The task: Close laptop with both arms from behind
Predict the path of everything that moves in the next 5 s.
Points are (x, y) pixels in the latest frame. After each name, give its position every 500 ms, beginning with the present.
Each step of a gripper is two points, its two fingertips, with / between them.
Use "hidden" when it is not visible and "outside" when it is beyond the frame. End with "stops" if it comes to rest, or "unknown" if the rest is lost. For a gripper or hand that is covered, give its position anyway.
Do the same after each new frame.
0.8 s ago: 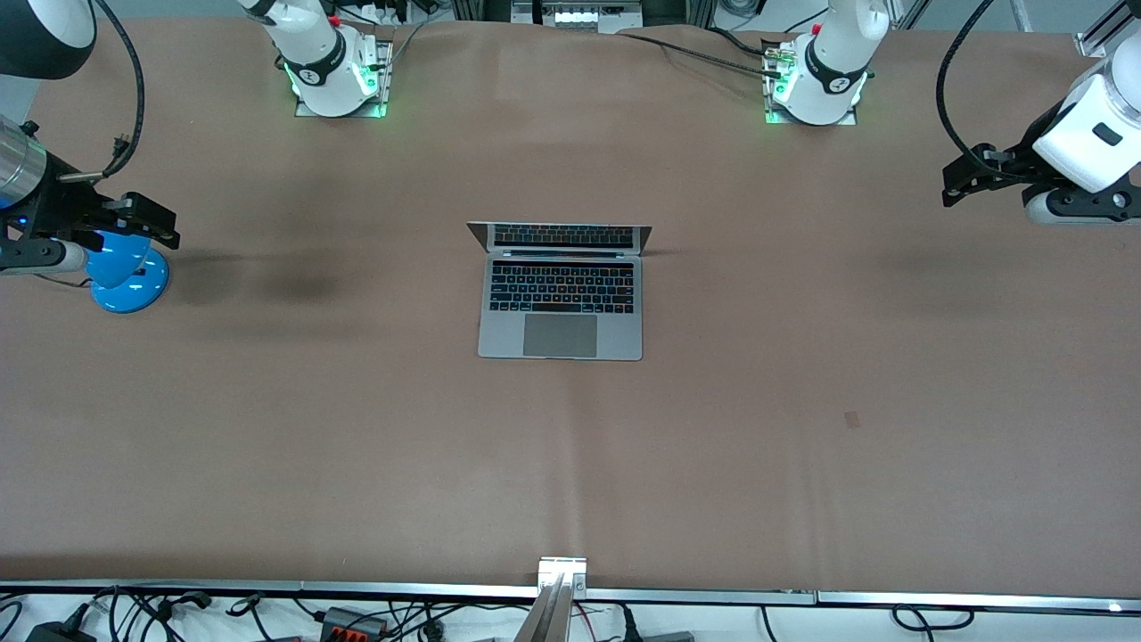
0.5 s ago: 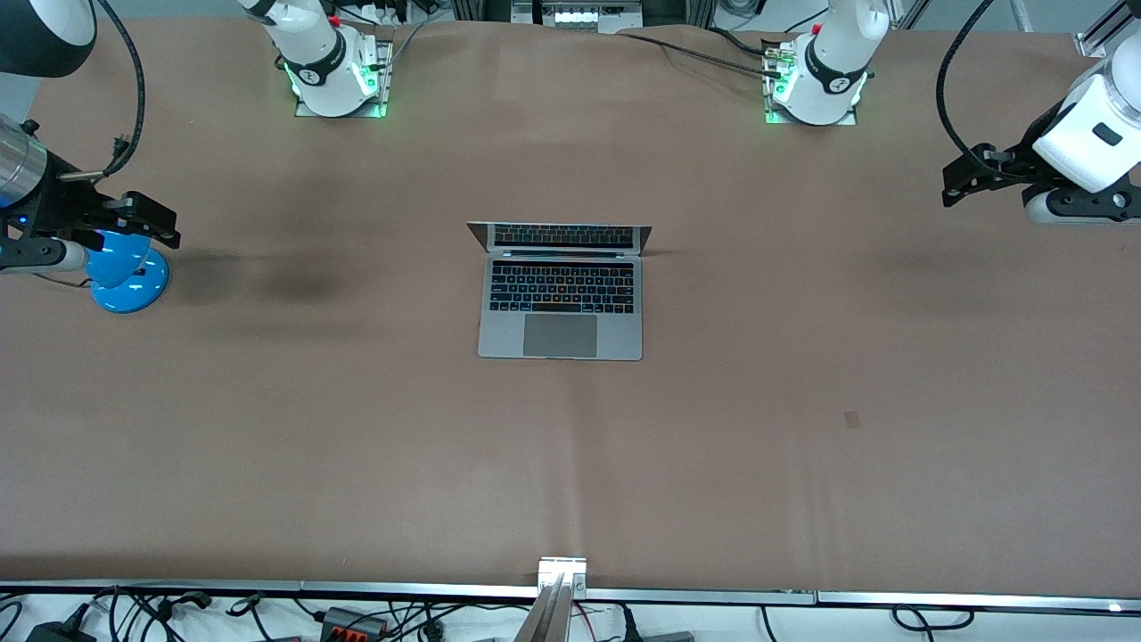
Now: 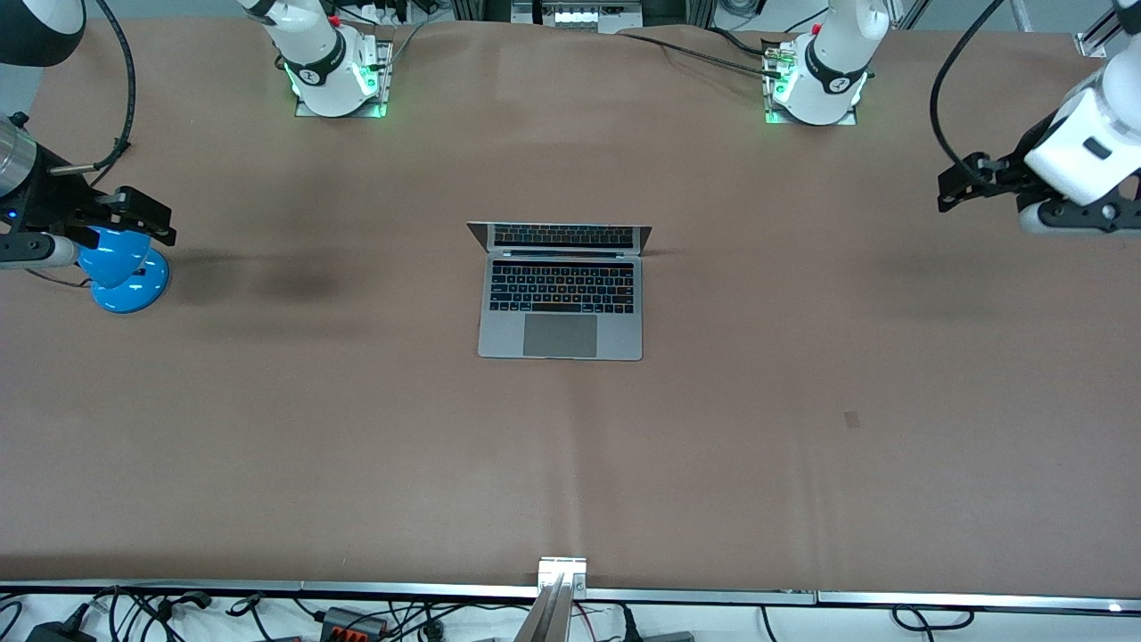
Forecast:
robot's left gripper: (941, 206)/(1014, 207) (923, 215)/(990, 219) (928, 204)/(947, 206) (853, 177)/(854, 177) (734, 148)/(735, 148) (677, 140)/(677, 140) (642, 164)/(642, 164) (619, 200)/(620, 200) (613, 214)/(614, 214) (610, 235)/(611, 236) (609, 269)/(609, 269)
robot's right gripper: (101, 242)/(171, 239) (113, 232)/(181, 226) (143, 227)/(168, 225) (250, 225)/(250, 225) (371, 209)/(372, 209) (416, 190)/(416, 190) (468, 185)/(468, 185) (493, 204)/(493, 204) (504, 231)/(505, 231) (508, 254)/(508, 254) (511, 279)/(512, 279)

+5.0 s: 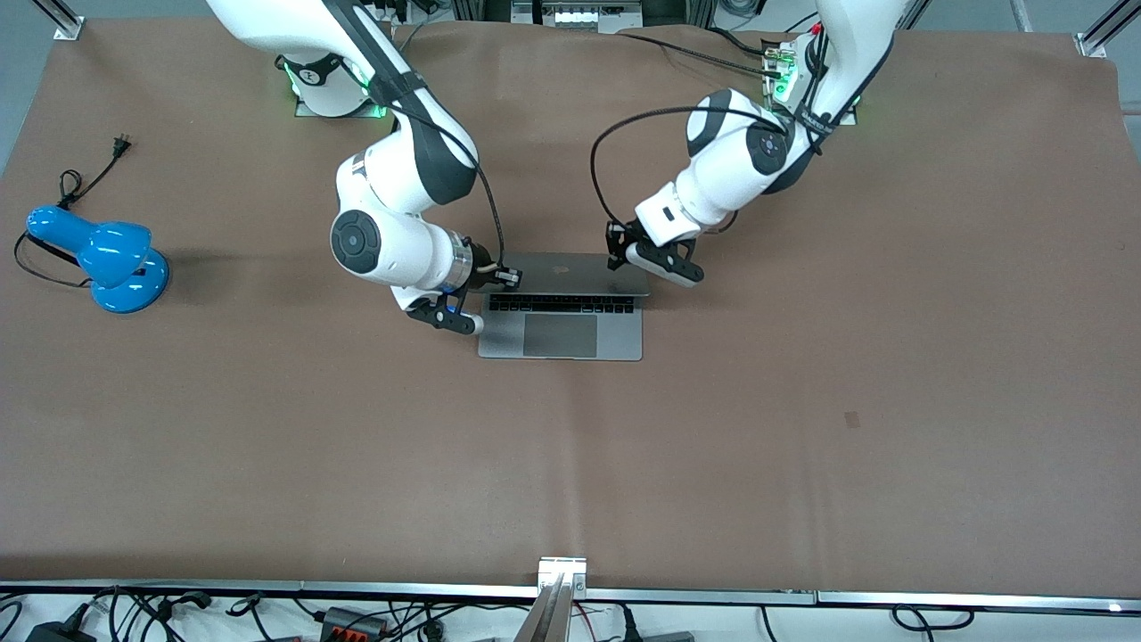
robot's left gripper: (609, 266)/(609, 266) (608, 300)/(608, 300) (610, 321)/(610, 321) (609, 338)/(609, 339) (607, 340)/(608, 340) (614, 345)/(614, 345) (643, 343)/(643, 343) (705, 322)/(705, 323) (801, 282)/(804, 284) (853, 260)/(898, 272) (942, 235)/(1016, 241)
robot's right gripper: (511, 277)/(511, 277) (513, 298)/(513, 298) (516, 311)/(516, 312) (518, 323)/(518, 323) (506, 339)/(506, 339) (416, 335)/(416, 335) (295, 299)/(296, 299) (196, 263)/(197, 263) (159, 271)/(195, 265) (89, 260)/(160, 251) (98, 235)/(169, 225)

